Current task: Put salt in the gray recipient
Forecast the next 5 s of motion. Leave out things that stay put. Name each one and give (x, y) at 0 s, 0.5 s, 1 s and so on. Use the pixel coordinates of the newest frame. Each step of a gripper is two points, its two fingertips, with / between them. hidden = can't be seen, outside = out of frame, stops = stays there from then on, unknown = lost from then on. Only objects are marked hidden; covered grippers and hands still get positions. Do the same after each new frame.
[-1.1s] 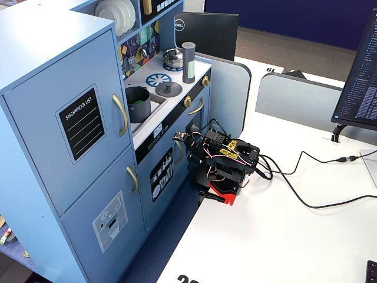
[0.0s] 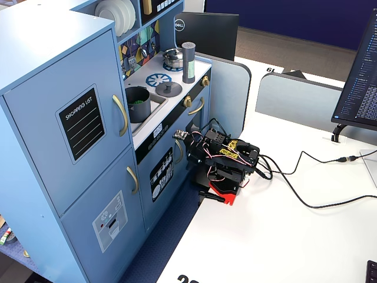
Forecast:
gray salt shaker with green label: (188, 63) (188, 63) (188, 63) (188, 62) (186, 60) (185, 59) (165, 61) (139, 65) (133, 76) (129, 73) (131, 71)
black robot gripper: (187, 169)/(190, 169) (188, 123)/(191, 124) (184, 77)/(197, 79) (181, 64)/(196, 66) (178, 58)/(193, 61) (176, 53)/(190, 57) (157, 59)/(166, 56) (134, 69)/(136, 55) (127, 84)/(129, 65) (125, 80)/(124, 60) (125, 77)/(124, 57)

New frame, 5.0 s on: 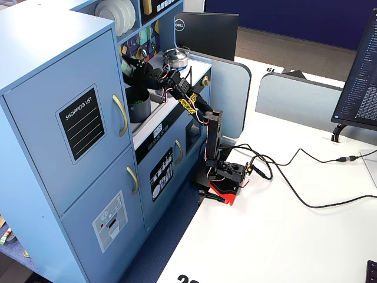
gray salt shaker with green label: (131, 71) (151, 64) (181, 35) (186, 51) (187, 57) (187, 60) (188, 63) stops
black robot gripper: (125, 77)/(124, 57) (144, 65)/(150, 57) (173, 27)/(187, 32) (177, 48)/(191, 47) (177, 53)/(192, 53) (177, 56)/(192, 57) (178, 59)/(192, 60) (176, 62)/(194, 61) (176, 78)/(195, 76) (188, 135)/(194, 135) (182, 163)/(186, 163)

